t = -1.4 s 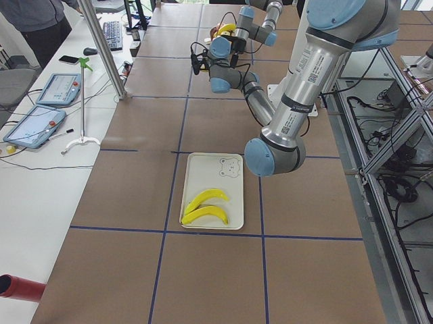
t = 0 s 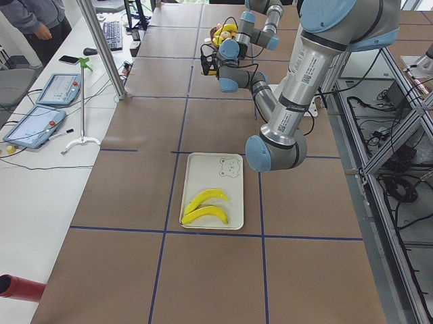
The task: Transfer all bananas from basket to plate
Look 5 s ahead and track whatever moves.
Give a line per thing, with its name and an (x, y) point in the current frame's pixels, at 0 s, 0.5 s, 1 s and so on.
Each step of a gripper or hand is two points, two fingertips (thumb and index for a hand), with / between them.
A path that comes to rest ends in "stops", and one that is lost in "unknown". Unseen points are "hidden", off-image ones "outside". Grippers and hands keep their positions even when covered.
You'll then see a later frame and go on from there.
darker yellow banana: (221, 71) (217, 79) (212, 87) (207, 95) (205, 116) (202, 139) (199, 161) (198, 177) (200, 181) (203, 185) (204, 187)
hand on the left: (51, 36)/(49, 40) (51, 36)/(48, 40) (50, 36)/(47, 40) (49, 36)/(45, 40) (39, 45)/(35, 49) (29, 54)/(25, 58) (32, 57)/(29, 61) (47, 53)/(44, 58) outside outside outside
robot's left gripper: (217, 77)/(216, 70) (217, 77)/(216, 72) (214, 80)/(213, 75) (204, 97)/(202, 92) (205, 117)/(202, 113) (201, 145)/(198, 141) (193, 167)/(188, 162) (193, 184)/(188, 180) (200, 190)/(194, 184) (209, 170)/(198, 155) (210, 141)/(204, 124)
robot's right gripper: (231, 81)/(231, 82) (231, 80)/(231, 82) (232, 73)/(231, 76) (228, 64)/(228, 65) (223, 59)/(223, 55) (223, 45)/(222, 39) (223, 31)/(220, 25) (223, 28)/(220, 22) (223, 28)/(220, 21) (225, 24)/(221, 18) (231, 19)/(228, 13)

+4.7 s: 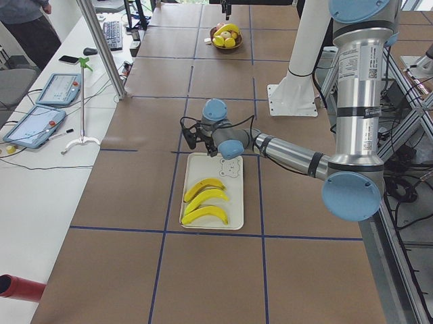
bright yellow banana: (227, 29) (227, 29) (227, 29) (225, 29) (225, 29) (225, 29) (224, 28) (220, 32) (216, 37) (211, 42) (213, 49)
robot's left gripper: (209, 154)/(201, 137) (212, 139)/(206, 122) (213, 138)/(208, 121) (214, 138)/(208, 121) (215, 139)/(210, 123) (215, 140)/(210, 124) (215, 140)/(210, 124) (213, 132)/(208, 116) (213, 120)/(210, 103) (214, 111)/(210, 95) (215, 96)/(209, 79)
robot's right gripper: (228, 21)/(224, 15) (230, 21)/(228, 15) (230, 27)/(229, 22) (233, 31)/(232, 26) (234, 33)/(233, 29) (234, 34)/(233, 31) (233, 32)/(232, 30) (228, 27)/(228, 24) (222, 29)/(221, 26) (219, 42)/(219, 40) (220, 62)/(221, 60)

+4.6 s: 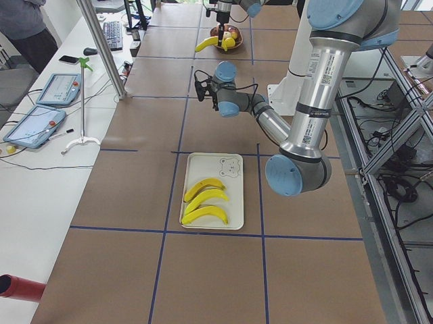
bright yellow banana: (210, 43) (213, 51) (216, 59) (218, 68) (219, 68) (220, 68) (221, 68) (221, 70) (221, 72) (216, 92) (212, 118)
hand on the left: outside outside outside (45, 28)/(42, 33) (43, 32)/(40, 36) (40, 35)/(37, 40) (39, 38)/(35, 43) outside outside outside outside
robot's left gripper: (214, 108)/(210, 92) (215, 93)/(209, 77) (214, 83)/(206, 68) (215, 79)/(205, 66) (216, 78)/(206, 65) (216, 77)/(207, 65) (216, 77)/(208, 67) (214, 75)/(210, 70) (213, 77)/(209, 72) (208, 97)/(204, 92) (205, 125)/(201, 121)
robot's right gripper: (219, 46)/(219, 44) (220, 64)/(221, 62) (224, 70)/(224, 68) (227, 73)/(227, 71) (229, 73)/(229, 72) (231, 74)/(231, 73) (232, 74)/(231, 73) (233, 73)/(232, 72) (235, 68)/(234, 66) (228, 54)/(229, 53) (223, 47)/(223, 42)

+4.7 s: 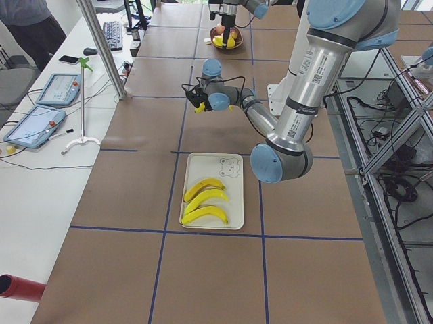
bright yellow banana: (212, 105) (212, 130) (212, 154) (209, 167) (206, 176) (207, 176) hidden hidden (207, 176) stops
robot's left gripper: (206, 110)/(202, 105) (205, 138)/(200, 134) (204, 163)/(200, 158) (200, 178)/(196, 173) (198, 182)/(192, 173) (196, 186)/(191, 169) (195, 205)/(198, 185) (195, 223)/(203, 201) (204, 235)/(211, 211) (212, 243)/(217, 219) (215, 248)/(221, 224)
robot's right gripper: (224, 51)/(226, 48) (222, 44)/(221, 37) (219, 24)/(215, 17) (223, 10)/(217, 3) (224, 8)/(218, 2) (226, 5)/outside (232, 1)/outside stops

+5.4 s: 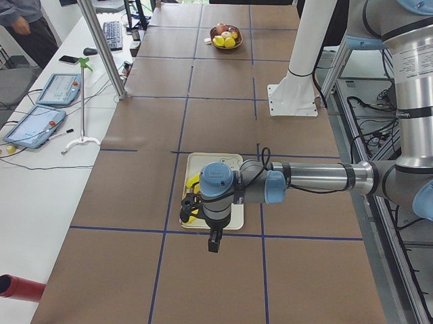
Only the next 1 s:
hand on the left: (30, 30)/(27, 34) (33, 38)/(30, 42) (36, 45)/(33, 50)

